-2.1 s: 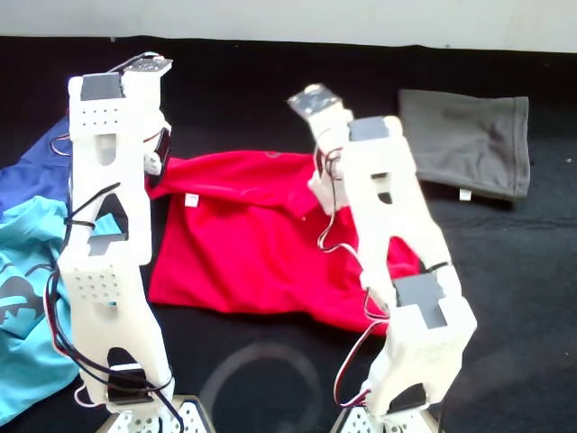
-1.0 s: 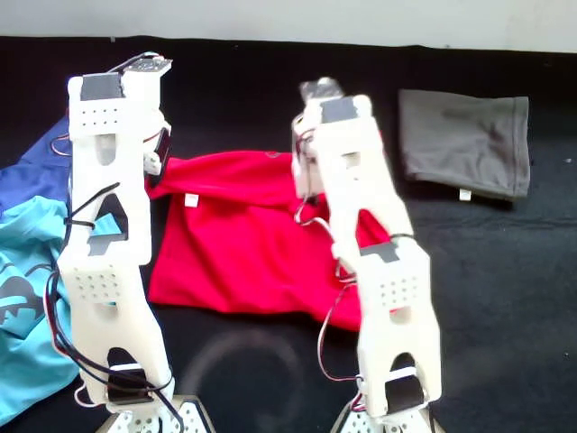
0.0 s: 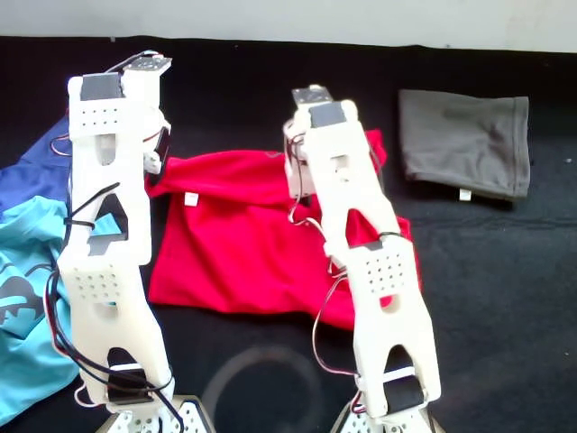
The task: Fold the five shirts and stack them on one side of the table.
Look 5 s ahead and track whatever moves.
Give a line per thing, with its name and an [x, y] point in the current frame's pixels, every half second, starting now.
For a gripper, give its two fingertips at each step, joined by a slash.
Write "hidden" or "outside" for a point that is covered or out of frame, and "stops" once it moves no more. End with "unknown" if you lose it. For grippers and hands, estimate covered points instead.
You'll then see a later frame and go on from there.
red shirt: [284, 235] [284, 234] [283, 225] [283, 218] [277, 212] [267, 205] [266, 209] [273, 222] [280, 226] stops
left gripper: [151, 187]/[145, 186] [151, 186]/[145, 185] [145, 171]/[139, 170] [147, 159]/[140, 158] [147, 146]/[141, 146] [141, 127]/[135, 127] [154, 139]/[148, 139] [169, 190]/[159, 190] [194, 232]/[164, 230] [225, 220]/[192, 216] [246, 225]/[213, 221]
right gripper: [307, 207]/[317, 204] [329, 196]/[338, 194] [355, 154]/[363, 152] [369, 129]/[377, 127] [367, 119]/[375, 117] [360, 108]/[368, 107] [357, 118]/[365, 116] [368, 134]/[376, 132] [380, 131]/[388, 129] [382, 134]/[391, 132] [381, 137]/[389, 135]

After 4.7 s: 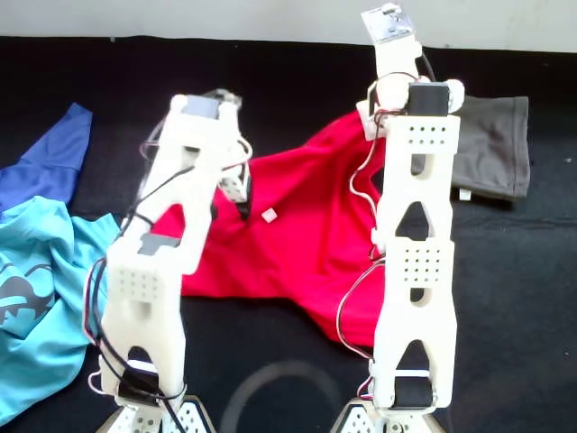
left gripper: [245, 221]/[213, 217] [247, 228]/[214, 223] [234, 236]/[200, 235] [237, 237]/[209, 237] [218, 212]/[212, 210] [170, 191]/[164, 190] [152, 172]/[145, 172] [152, 162]/[146, 161] [155, 164]/[149, 163] [161, 171]/[155, 170] [157, 169]/[151, 169]
right gripper: [381, 137]/[389, 135] [381, 137]/[389, 135] [381, 137]/[389, 135] [381, 137]/[389, 135] [381, 137]/[389, 135] [388, 142]/[397, 140] [384, 163]/[392, 161] [371, 192]/[379, 191] [371, 199]/[379, 198] [381, 192]/[389, 190] [392, 200]/[400, 199]

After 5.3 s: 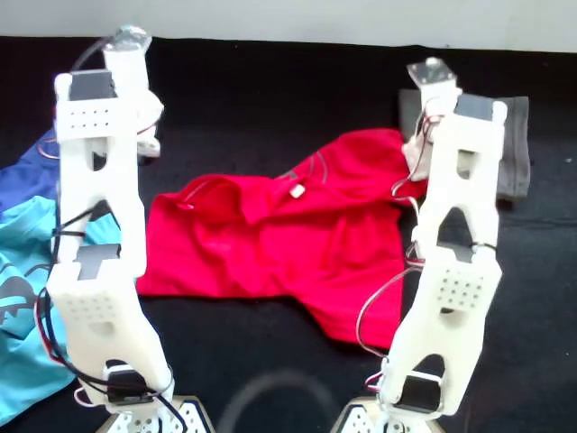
red shirt: [291, 237] [288, 237] [288, 236] [288, 236] [287, 236] [284, 238] [281, 239] [277, 246] [276, 250] stops
left gripper: [147, 165]/[141, 164] [256, 223]/[225, 216] [265, 198]/[231, 192] [252, 200]/[222, 198] [239, 192]/[220, 191] [204, 196]/[191, 195] [169, 200]/[161, 199] [153, 235]/[147, 234] [153, 242]/[136, 241] [154, 224]/[121, 224] [167, 217]/[139, 217]
right gripper: [415, 189]/[423, 189] [391, 186]/[399, 184] [391, 186]/[399, 184] [391, 186]/[399, 184] [390, 188]/[399, 186] [386, 200]/[394, 199] [382, 213]/[390, 211] [381, 274]/[389, 271] [381, 299]/[394, 293] [381, 289]/[401, 278] [373, 264]/[397, 252]

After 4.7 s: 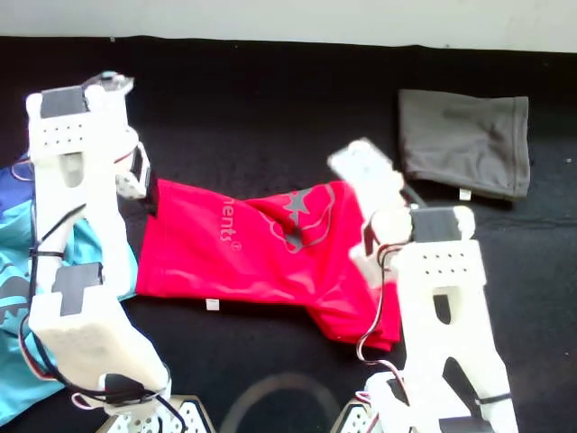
red shirt: [276, 252] [279, 253] [276, 245] [274, 242] stops
turquoise shirt: [43, 296] [43, 296] [43, 296] [43, 296] [43, 296] [43, 296] [43, 296] [43, 296] [31, 298] [14, 314] [14, 314]
dark blue shirt: [43, 176] [43, 176] [43, 176] [43, 176] [43, 176] [43, 176] [43, 176] [43, 176] [41, 178] [31, 189] [31, 189]
white shirt: hidden hidden hidden hidden hidden hidden hidden hidden [54, 285] [32, 279] [32, 279]
left gripper: [154, 216]/[115, 217] [175, 217]/[155, 217] [162, 206]/[153, 205] [154, 181]/[143, 182] [149, 186]/[141, 186] [145, 196]/[136, 196] [140, 206]/[131, 205] [118, 260]/[108, 258] [39, 273]/[27, 278] outside [105, 226]/[92, 228]
right gripper: [381, 285]/[404, 272] [368, 250]/[392, 239] [375, 221]/[388, 216] [372, 185]/[393, 180] [366, 191]/[382, 186] [368, 186]/[383, 182] [372, 177]/[388, 172] [372, 182]/[389, 178] [389, 207]/[406, 200] [373, 269]/[390, 262] [365, 299]/[385, 291]

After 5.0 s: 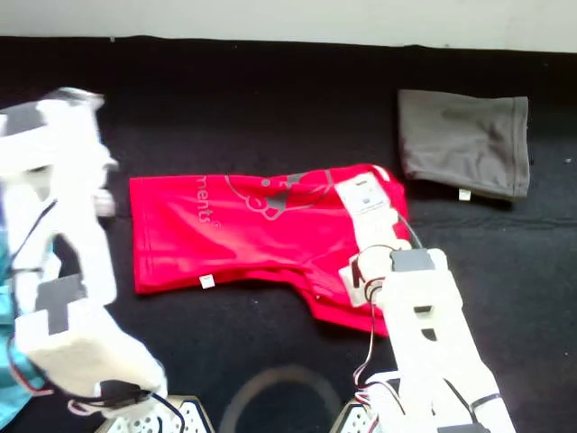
red shirt: [276, 239] [270, 240] [265, 240] [260, 241] [260, 241] [260, 242] [260, 244] [260, 244] [260, 244] [258, 241] [253, 235]
left gripper: [105, 226]/[92, 228] [114, 248]/[103, 249] [124, 270]/[115, 269] [134, 292]/[126, 290] [134, 292]/[126, 289] [137, 290]/[129, 287] stops
right gripper: [365, 299]/[385, 291] [359, 310]/[377, 301] [352, 322]/[369, 311] [345, 334]/[362, 321] [345, 331]/[360, 318] [346, 330]/[360, 318] [348, 332]/[363, 319] [344, 350]/[359, 334] [344, 357]/[356, 343] [348, 326]/[358, 319] [346, 271]/[359, 264]

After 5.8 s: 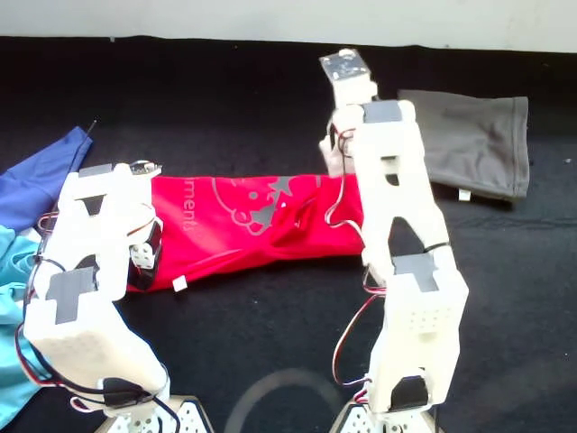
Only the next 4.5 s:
red shirt: [245, 226] [245, 226] [245, 226] [245, 226] [245, 226] [245, 226] [245, 226] [242, 226] [227, 227] [211, 228]
left gripper: [141, 290]/[133, 287] [141, 290]/[133, 287] [141, 290]/[133, 287] [141, 290]/[133, 287] [141, 290]/[133, 287] [138, 287]/[129, 284] [131, 268]/[111, 266] [133, 238]/[93, 242] [114, 230]/[90, 233] [95, 222]/[87, 225]
right gripper: [343, 183]/[361, 177] [303, 226]/[325, 213] [296, 220]/[317, 208] [293, 212]/[312, 199] [294, 222]/[311, 210] [295, 219]/[309, 208] [312, 200]/[325, 190] [344, 197]/[358, 189] [399, 248]/[414, 245] [453, 299]/[471, 300]

